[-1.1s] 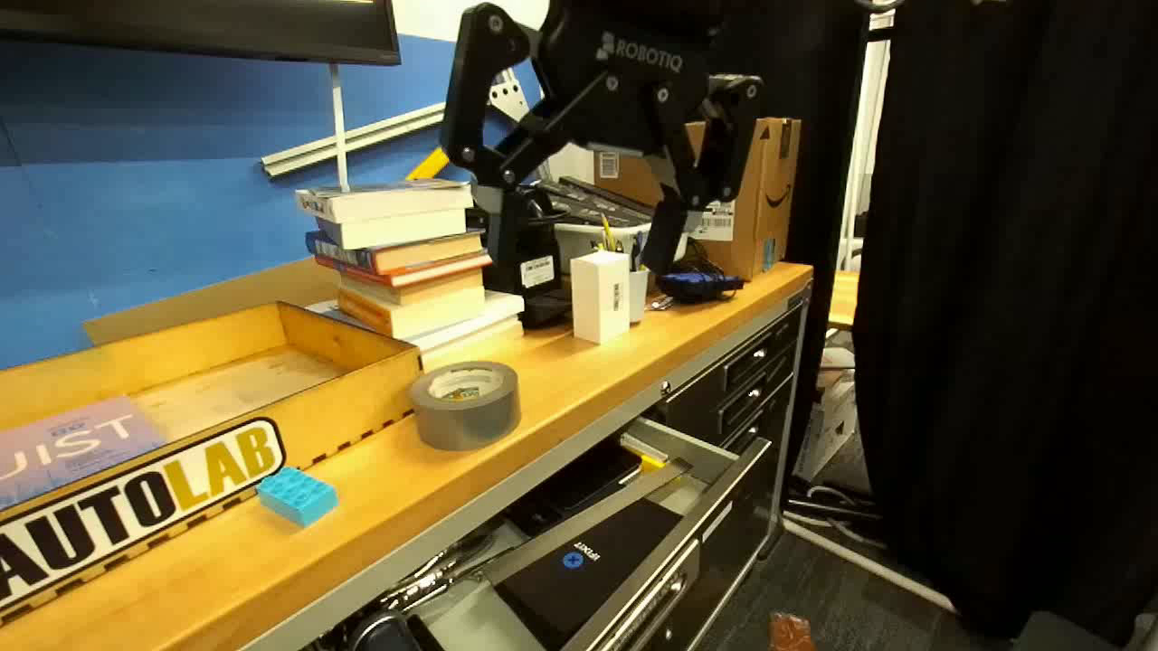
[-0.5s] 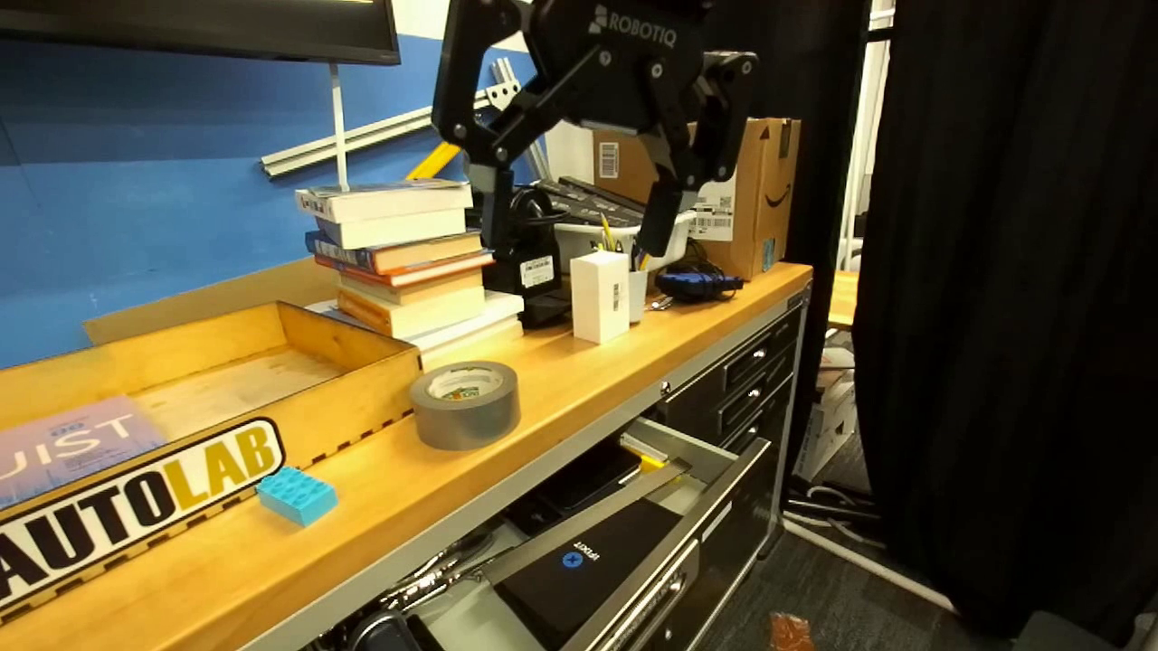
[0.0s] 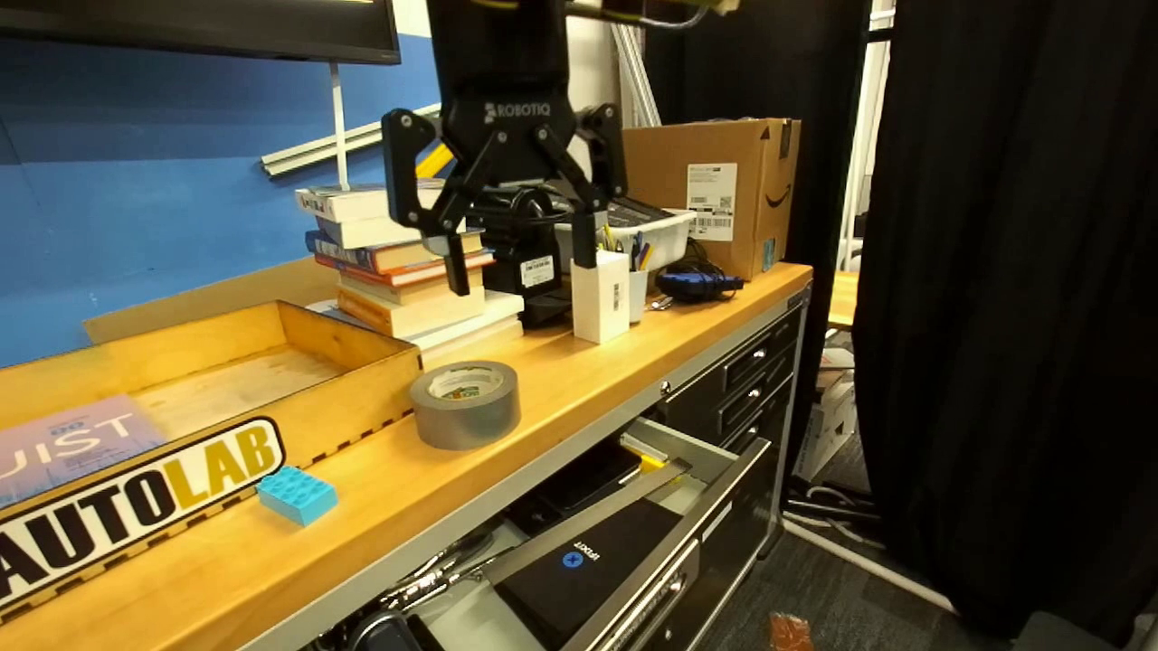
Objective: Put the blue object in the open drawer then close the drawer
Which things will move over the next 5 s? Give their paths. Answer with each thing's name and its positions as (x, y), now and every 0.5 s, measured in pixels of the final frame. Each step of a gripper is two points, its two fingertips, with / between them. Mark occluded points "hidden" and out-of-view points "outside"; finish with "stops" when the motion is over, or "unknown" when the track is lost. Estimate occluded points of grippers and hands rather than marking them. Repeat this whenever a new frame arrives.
blue toy brick: (297, 495) (297, 495) (297, 495) (297, 495) (313, 491) (350, 484) (447, 491) (556, 520) (590, 539) stops
gripper: (584, 265)/(470, 290) (449, 369)/(343, 402) (358, 437)/(249, 488) (351, 449)/(249, 504) (349, 468)/(289, 502) (365, 475)/(327, 494) (467, 486)/(429, 501) (579, 516)/(543, 524) (640, 523)/(555, 531) (745, 589)/(649, 623) (753, 621)/(658, 649)

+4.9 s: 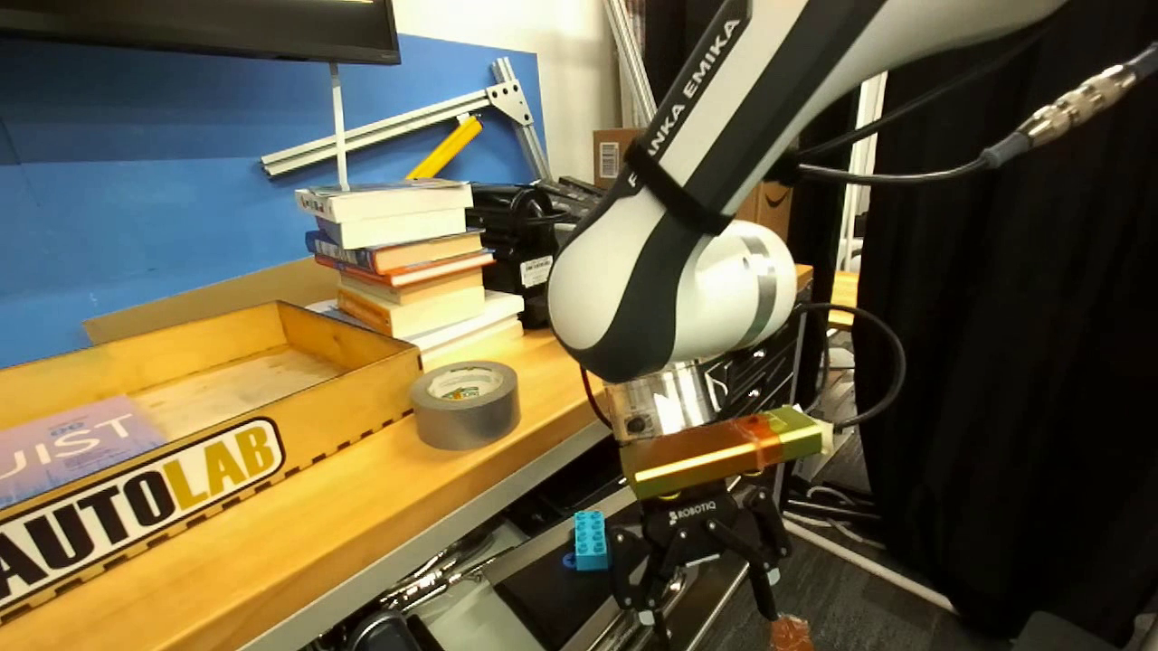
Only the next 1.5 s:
metal tool drawer with black front: (565, 553) (534, 553) (503, 553) (474, 553)
gripper: (768, 616)/outside (693, 586)/(604, 590) (646, 546)/(571, 529) (644, 528)/(572, 504)

